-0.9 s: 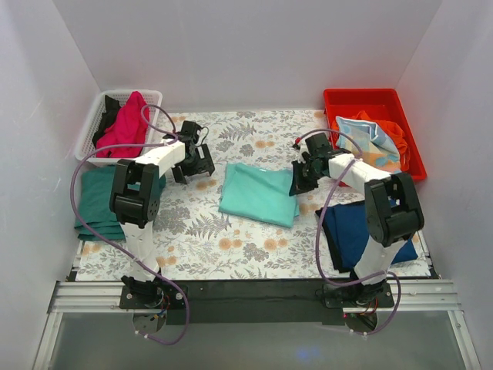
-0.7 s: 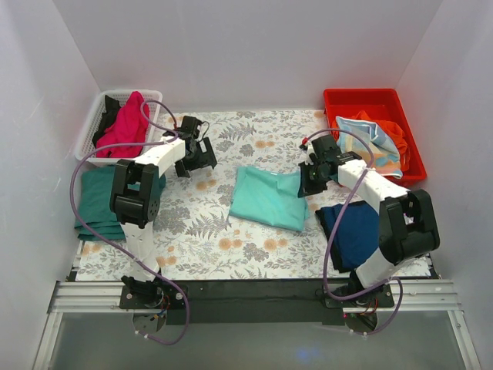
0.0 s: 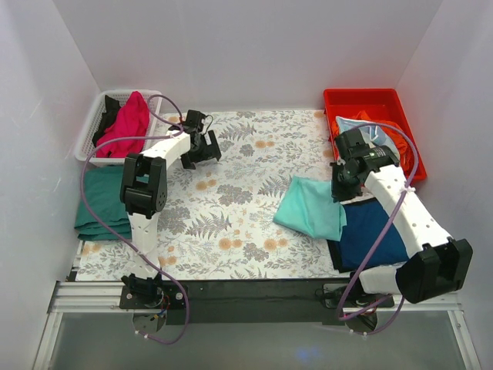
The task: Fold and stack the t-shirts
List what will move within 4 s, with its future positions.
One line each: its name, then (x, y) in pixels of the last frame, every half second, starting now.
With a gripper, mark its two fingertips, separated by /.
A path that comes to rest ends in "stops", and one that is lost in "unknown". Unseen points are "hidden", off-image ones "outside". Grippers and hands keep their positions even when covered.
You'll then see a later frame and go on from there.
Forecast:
folded turquoise t-shirt: (312, 207) (335, 227) (356, 230) (362, 230) (362, 230) (364, 230) (370, 232) (384, 234) (392, 235)
folded navy t-shirt: (367, 234) (367, 234) (367, 234) (367, 234) (367, 234) (368, 234) (371, 235) (381, 235) (387, 234)
folded black t-shirt: (360, 236) (360, 236) (360, 236) (360, 236) (360, 236) (361, 236) (365, 236) (375, 235) (381, 234)
robot's left gripper: (195, 168)/(218, 160) (196, 167)/(219, 159) (196, 167)/(218, 159) (196, 167)/(218, 158) (196, 167)/(218, 158) (195, 169)/(217, 160) (195, 170)/(217, 162) (194, 174)/(216, 166) (194, 179)/(217, 172)
robot's right gripper: (336, 200)/(336, 200) (370, 228)/(370, 228) (406, 224)/(406, 224) (407, 224)/(413, 226) (385, 194)/(393, 197) (323, 214)/(331, 214) (316, 230)/(323, 231) (343, 227)/(349, 228) (327, 202)/(333, 202)

